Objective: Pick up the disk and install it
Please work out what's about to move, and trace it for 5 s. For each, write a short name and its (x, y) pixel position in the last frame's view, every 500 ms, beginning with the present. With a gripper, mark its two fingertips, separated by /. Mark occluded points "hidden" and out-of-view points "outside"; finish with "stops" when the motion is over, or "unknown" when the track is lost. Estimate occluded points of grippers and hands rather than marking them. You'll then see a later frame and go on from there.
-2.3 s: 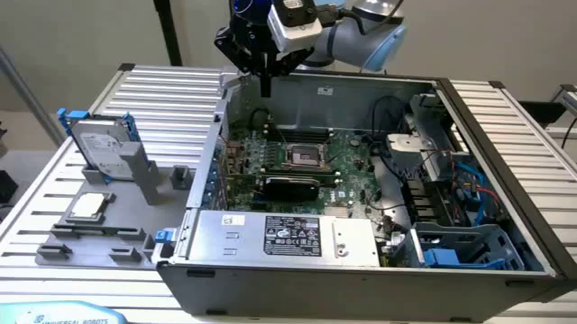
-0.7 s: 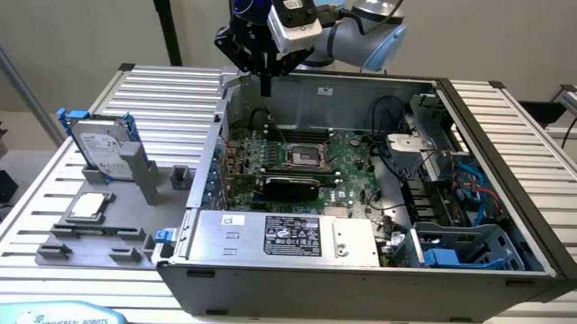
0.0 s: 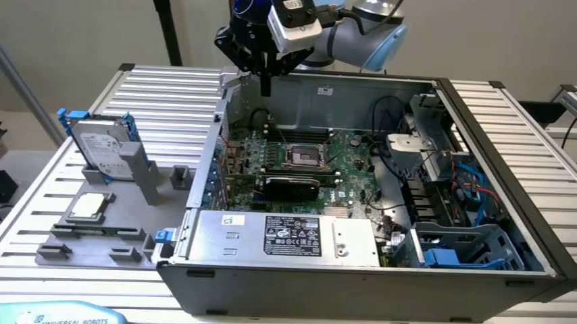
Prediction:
gripper: (266, 93)/(266, 93) (266, 93)/(266, 93) (266, 93)/(266, 93) (259, 92)/(258, 92) (244, 92)/(243, 92) (228, 93)/(228, 93) (213, 93)/(213, 93) (198, 93)/(197, 93) (183, 92)/(182, 92) (168, 91)/(167, 91) (153, 90)/(153, 90)

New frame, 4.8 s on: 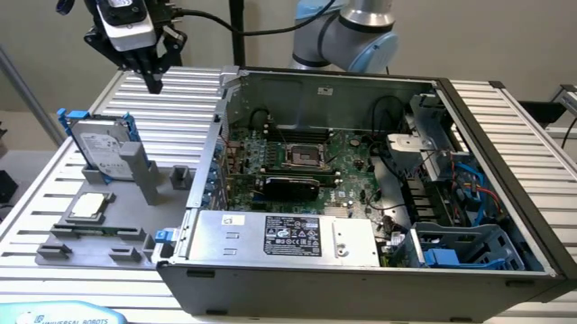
gripper: (159, 91)/(158, 91) (144, 90)/(144, 90) (129, 91)/(129, 90) (114, 91)/(114, 91) (99, 91)/(99, 91) (84, 92)/(84, 92) (71, 92)/(70, 92) (67, 95)/(67, 95) stops

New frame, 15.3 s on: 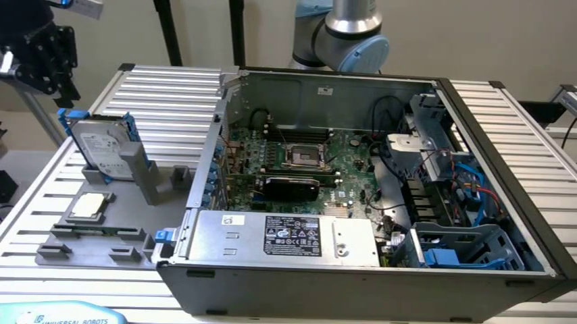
gripper: (70, 101)/(68, 105) (75, 99)/(65, 112) (79, 97)/(64, 117) (82, 101)/(67, 121) (85, 105)/(70, 125) (85, 109)/(70, 129) (87, 113)/(73, 133) (90, 117)/(76, 137) (91, 119)/(77, 140) stops

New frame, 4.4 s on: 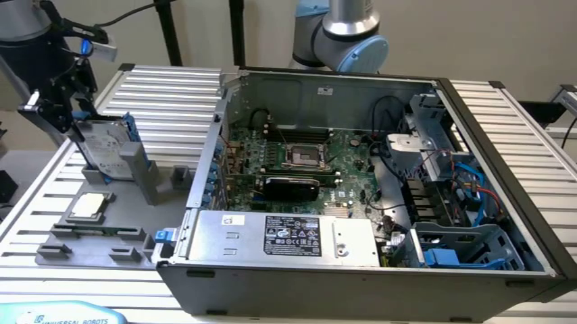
gripper: (92, 120)/(78, 141) (93, 121)/(80, 142) (94, 122)/(80, 143) (94, 123)/(80, 143) (93, 126)/(83, 141) (92, 127)/(83, 140) (91, 129)/(85, 139) (90, 131)/(84, 140) stops

